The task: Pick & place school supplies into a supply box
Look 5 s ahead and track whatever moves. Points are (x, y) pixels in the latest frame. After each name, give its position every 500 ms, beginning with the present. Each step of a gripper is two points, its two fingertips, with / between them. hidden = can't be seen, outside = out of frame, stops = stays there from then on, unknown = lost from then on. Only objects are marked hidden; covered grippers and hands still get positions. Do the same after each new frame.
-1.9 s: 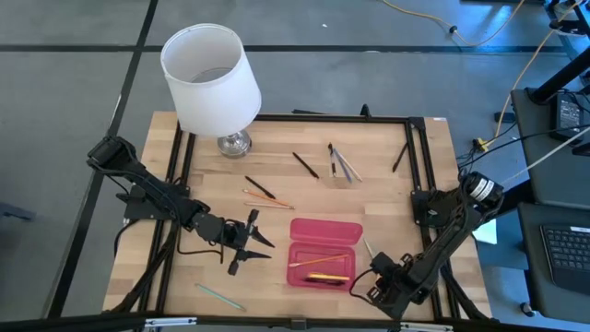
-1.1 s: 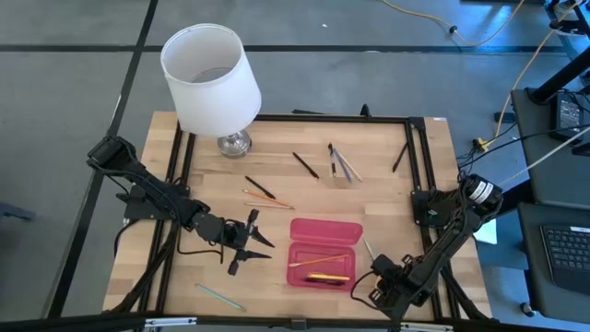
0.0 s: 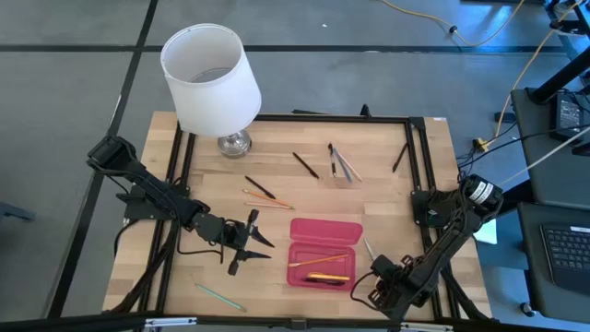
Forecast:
yellow-handled scissors: (378, 267) (378, 267) (378, 267) (377, 273) (376, 272) (389, 273) (386, 285) (366, 283) (342, 275) (328, 268) (325, 265)
robot's right gripper: (382, 286)/(388, 280) (383, 287)/(390, 281) (382, 286)/(389, 279) (385, 285)/(389, 281) (387, 283)/(391, 280) (404, 282)/(408, 278) (405, 305)/(408, 300) (380, 298)/(383, 293) (352, 282)/(355, 277) (338, 277)/(340, 272) (337, 274)/(339, 269)

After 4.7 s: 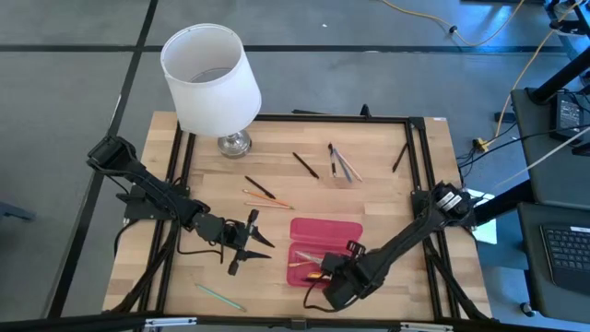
robot's left gripper: (275, 248)/(272, 257) (275, 248)/(272, 257) (275, 248)/(272, 257) (275, 248)/(272, 257) (275, 248)/(272, 257) (275, 248)/(272, 257) (274, 254)/(270, 263) (274, 253)/(270, 262) (276, 245)/(271, 261) (276, 246)/(271, 261) (266, 259)/(262, 274)
robot's right gripper: (336, 274)/(339, 269) (337, 274)/(339, 269) (337, 275)/(339, 269) (336, 272)/(338, 266) (335, 272)/(338, 265) (339, 277)/(343, 265) (361, 308)/(361, 294) (364, 328)/(362, 313) outside outside/(367, 330) (375, 328)/(366, 316)

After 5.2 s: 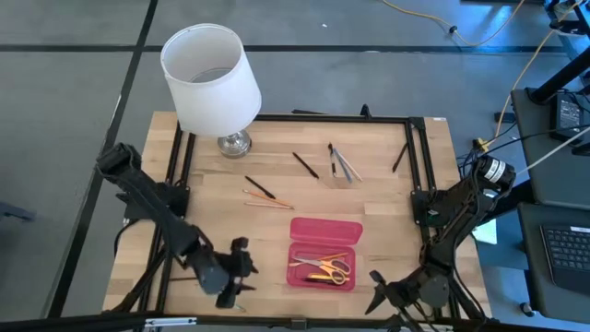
teal pencil: (220, 297) hidden hidden hidden hidden hidden hidden hidden hidden hidden (302, 267)
robot's left gripper: (258, 275)/(255, 290) (245, 303)/(241, 317) (244, 303)/(241, 315) (238, 302)/(237, 305) (240, 300)/(239, 301) (249, 290)/(249, 291) (254, 285)/(253, 288) (258, 283)/(258, 284) (262, 287)/(262, 288) (269, 283)/(269, 283) (301, 278)/(301, 278)
robot's right gripper: (374, 328)/(366, 315) (370, 323)/(363, 310) (369, 321)/(361, 308) stops

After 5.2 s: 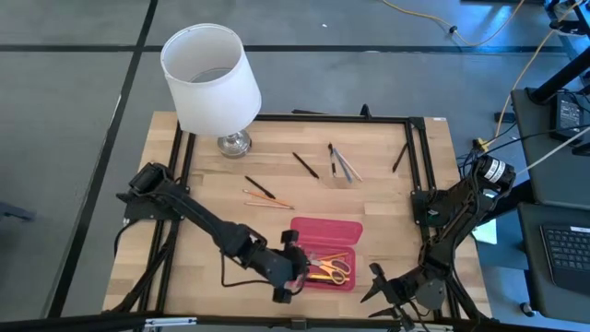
robot's left gripper: (310, 270)/(310, 270) (309, 272)/(309, 272) (286, 297)/(286, 297) (283, 287)/(283, 287) (288, 282)/(288, 282) (289, 279)/(289, 279) (288, 277)/(288, 288) (301, 271)/(302, 279) (297, 269)/(298, 272) (302, 269)/(302, 272) (301, 267)/(302, 277)

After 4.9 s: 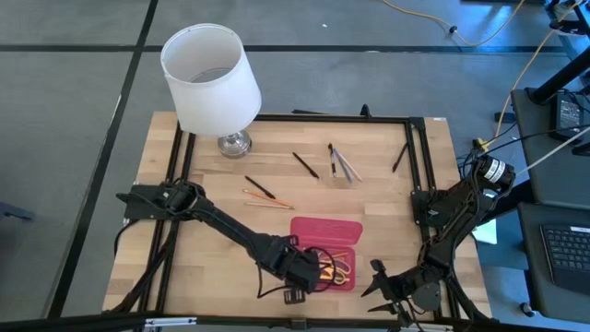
teal pencil: (308, 265) (308, 265) (308, 265) (309, 265) (311, 266) (314, 266) (320, 267) stops
robot's left gripper: (301, 268)/(302, 277) (304, 269)/(306, 279) (302, 267)/(303, 277) (298, 269)/(300, 279) (298, 275)/(298, 276) (300, 274)/(300, 275) (314, 274)/(314, 275) (317, 271)/(317, 272) (314, 270)/(314, 271) (314, 268)/(315, 271) (311, 270)/(313, 279)

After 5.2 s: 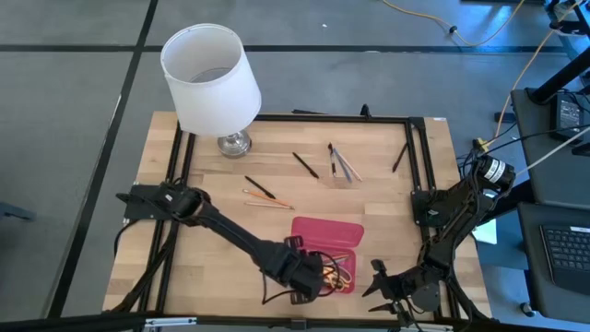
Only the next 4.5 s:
robot's left gripper: (306, 263)/(308, 275) (282, 247)/(283, 260) (268, 224)/(269, 234) (264, 195)/(266, 202) (267, 200)/(267, 205) (264, 203)/(264, 206) (263, 200)/(264, 208) (263, 199)/(263, 210) (262, 202)/(261, 210) (260, 203)/(260, 210)

